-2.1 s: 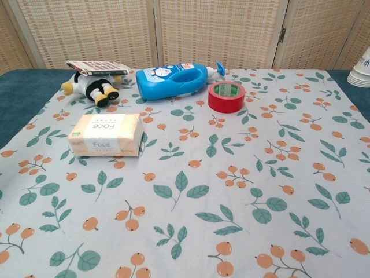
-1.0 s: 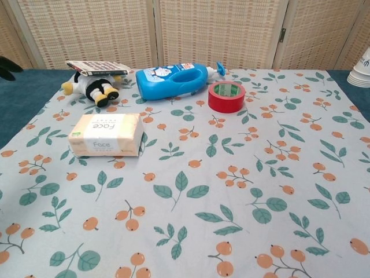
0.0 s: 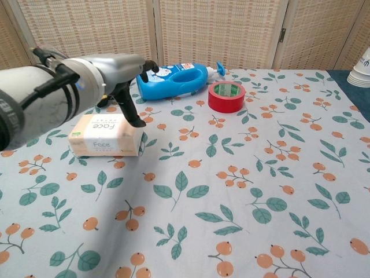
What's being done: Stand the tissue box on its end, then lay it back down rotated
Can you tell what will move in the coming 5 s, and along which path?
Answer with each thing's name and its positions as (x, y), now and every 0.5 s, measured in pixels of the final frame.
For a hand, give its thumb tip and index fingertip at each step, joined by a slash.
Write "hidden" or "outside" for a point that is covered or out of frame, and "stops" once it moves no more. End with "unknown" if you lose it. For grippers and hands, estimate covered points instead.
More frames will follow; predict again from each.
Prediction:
peach tissue pack: (106, 135) (106, 135) (106, 135) (106, 135) (111, 131) (143, 95) (118, 88) (100, 107) (99, 117) (95, 121) (93, 122)
left robot hand: (144, 125)/(157, 71) (141, 144)/(157, 96) (130, 146)/(146, 101) (119, 149)/(136, 109) (122, 143)/(134, 108) (154, 99)/(149, 62) (124, 86)/(107, 56) (104, 104)/(87, 78) (104, 114)/(87, 88) (105, 122)/(84, 84) (94, 114)/(71, 71)

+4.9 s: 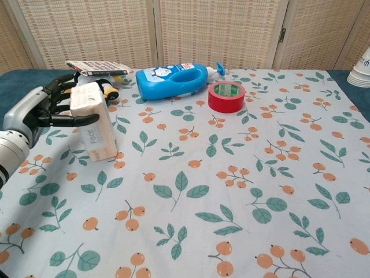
left robot hand: (98, 117)/(76, 76) (69, 91)/(43, 43) (81, 76)/(69, 11) (94, 95)/(106, 41) (95, 103)/(114, 55) (91, 111)/(105, 67) (91, 116)/(102, 72) (95, 116)/(103, 74) (94, 116)/(102, 75) (91, 116)/(99, 87) (94, 108)/(100, 79)

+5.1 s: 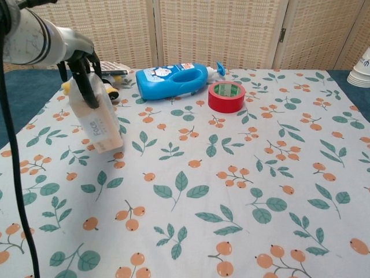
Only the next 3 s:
peach tissue pack: (95, 113) (127, 75) (134, 64) (117, 105) (113, 130) (113, 138) (113, 142)
left robot hand: (95, 107)/(100, 78) (118, 69)/(113, 43) (115, 62)/(105, 38) (98, 109)/(91, 84) (95, 135)/(89, 109) (94, 147)/(82, 111) (88, 141)/(74, 95)

